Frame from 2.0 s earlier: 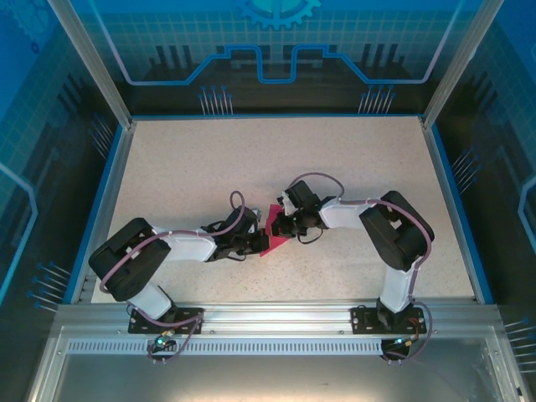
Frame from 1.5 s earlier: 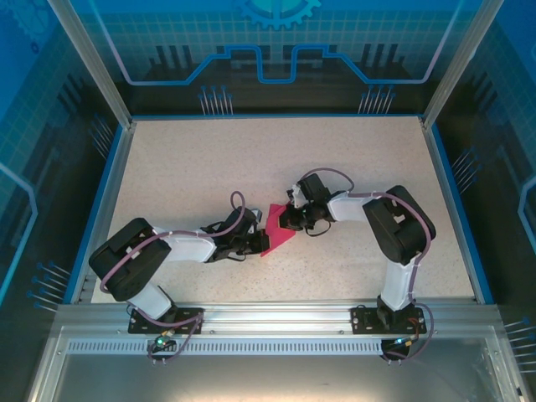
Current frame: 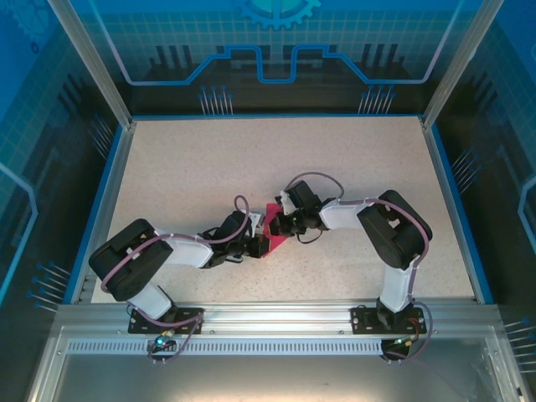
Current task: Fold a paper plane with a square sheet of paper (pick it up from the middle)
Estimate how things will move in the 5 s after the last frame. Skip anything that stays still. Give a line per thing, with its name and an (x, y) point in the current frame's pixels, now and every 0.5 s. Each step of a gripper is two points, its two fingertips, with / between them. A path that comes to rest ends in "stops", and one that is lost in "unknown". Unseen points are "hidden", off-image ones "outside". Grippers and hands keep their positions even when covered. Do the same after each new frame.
robot's left gripper: (268, 245)/(268, 245) (268, 246)/(268, 246) (269, 246)/(269, 246) (266, 250)/(268, 251) (256, 237)/(261, 235) (257, 243)/(262, 241) (266, 248)/(271, 246) (267, 250)/(271, 249) (268, 254)/(269, 254) (267, 257)/(267, 257) (263, 261)/(263, 261)
robot's right gripper: (271, 232)/(271, 232) (278, 218)/(278, 218) (284, 204)/(284, 204) (298, 188)/(299, 188) (272, 217)/(275, 217) (267, 230)/(269, 231) (267, 230)/(269, 231) (267, 230)/(269, 230) (268, 234)/(269, 235) stops

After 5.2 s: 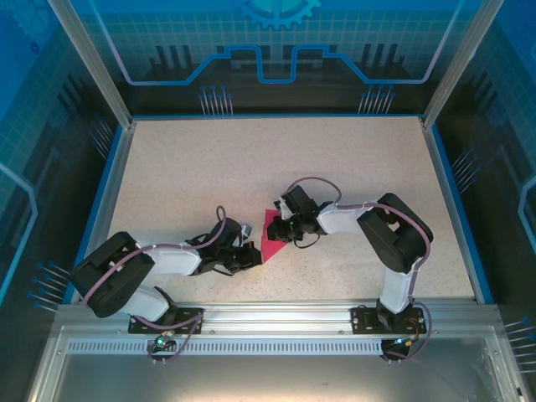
red folded paper: (276, 232) (276, 232) (276, 232) (276, 232) (276, 233) (276, 233) (276, 233) (276, 233) (276, 232) (276, 219) (277, 201)
robot's left gripper: (261, 262)/(261, 262) (262, 262)/(262, 262) (262, 262)/(262, 262) (261, 263)/(261, 263) (261, 263)/(261, 263) (261, 263)/(261, 263) (258, 261)/(264, 259) (254, 248)/(261, 245) (251, 246)/(259, 242) (245, 239)/(257, 230) (253, 228)/(262, 215)
robot's right gripper: (269, 237)/(269, 237) (264, 244)/(264, 244) (262, 250)/(262, 250) (265, 254)/(265, 254) (268, 248)/(268, 248) (274, 235)/(274, 235) (281, 217)/(289, 219) (274, 230)/(283, 232) (271, 230)/(276, 231) (268, 221)/(268, 221) (273, 195)/(273, 195)

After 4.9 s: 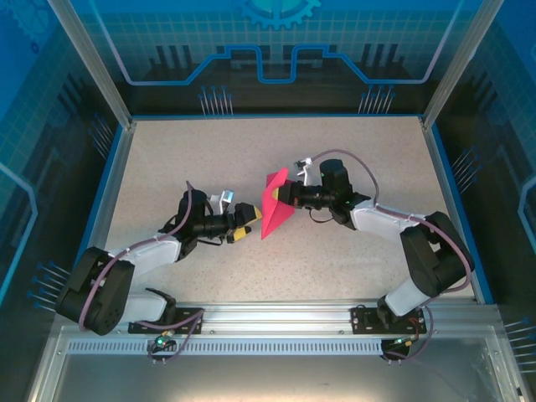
red folded paper: (277, 201) (276, 200) (275, 199) (271, 202) (239, 193) (234, 201) (238, 210) (252, 214) (258, 216) stops
robot's left gripper: (250, 229)/(261, 216) (261, 225)/(267, 215) (266, 213)/(268, 210) (263, 213)/(263, 213) (237, 206)/(239, 205) (218, 211)/(221, 211) (232, 219)/(240, 221) (239, 214)/(258, 214) (219, 216)/(239, 208) (203, 223)/(222, 209) (207, 223)/(226, 209)
robot's right gripper: (273, 195)/(273, 195) (271, 192)/(271, 192) (270, 191)/(270, 191) (273, 192)/(279, 196) (296, 196)/(316, 202) (305, 204)/(327, 210) (308, 206)/(331, 213) (300, 209)/(324, 213) (251, 215)/(273, 208) (244, 234)/(255, 230) (255, 237)/(264, 234)

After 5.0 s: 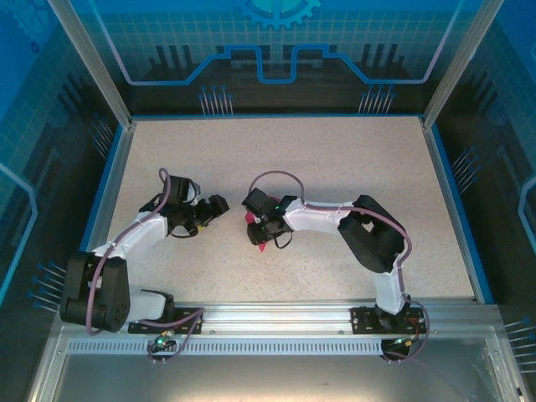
robot's left gripper: (207, 223)/(226, 209) (218, 223)/(235, 211) (236, 233)/(248, 225) (242, 238)/(250, 232) (243, 238)/(250, 232) (247, 236)/(251, 232) (250, 230)/(252, 228) stops
robot's right gripper: (256, 237)/(264, 234) (257, 246)/(263, 240) (264, 248)/(269, 243) (265, 246)/(270, 241) (265, 246)/(270, 241) (265, 246)/(270, 241) (265, 245)/(270, 241) (266, 245)/(271, 241) (268, 229)/(288, 215) (268, 249)/(286, 228) (258, 246)/(266, 235)

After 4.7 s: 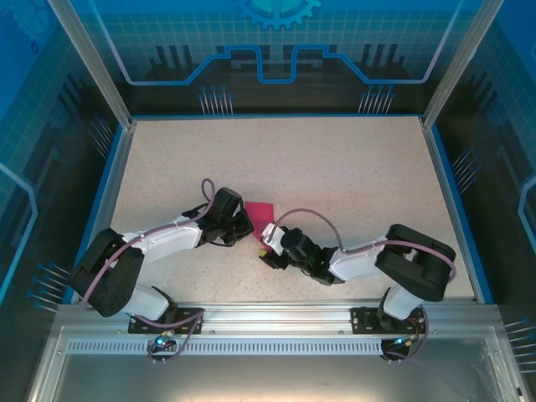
red folded paper: (261, 224) (260, 226) (260, 226) (263, 223) (266, 220) (268, 218) stops
robot's left gripper: (251, 229)/(251, 229) (251, 229)/(251, 229) (247, 230)/(252, 227) (230, 220)/(243, 209) (229, 224)/(243, 214) (235, 223)/(249, 214) (242, 223)/(254, 217) (255, 221)/(261, 218) (263, 216)/(266, 215) stops
robot's right gripper: (263, 250)/(274, 234) (256, 242)/(263, 234) (259, 239)/(260, 237) (268, 230)/(268, 230) (269, 226)/(269, 226) (273, 226)/(273, 226) stops

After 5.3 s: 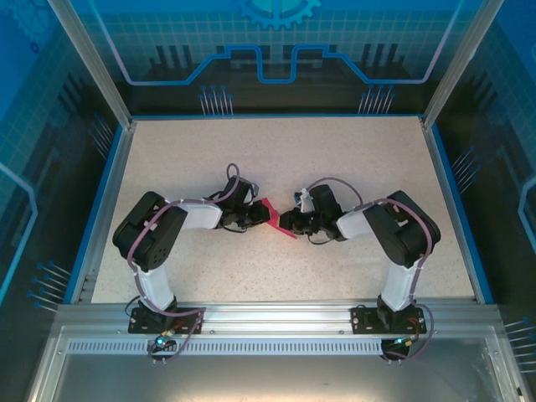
robot's left gripper: (266, 218)/(268, 218) (266, 218)/(268, 218) (266, 218)/(268, 218) (266, 217)/(271, 215) (274, 215)/(278, 214) (276, 220)/(278, 219) (276, 222)/(277, 222) stops
robot's right gripper: (277, 224)/(279, 225) (279, 227)/(283, 228) (283, 229)/(283, 229) (285, 229)/(285, 229) (286, 228)/(286, 228) (286, 229)/(286, 229) (286, 228)/(286, 228) (285, 227)/(287, 228) (287, 226)/(290, 228) (287, 228)/(289, 228) (289, 231)/(289, 231)

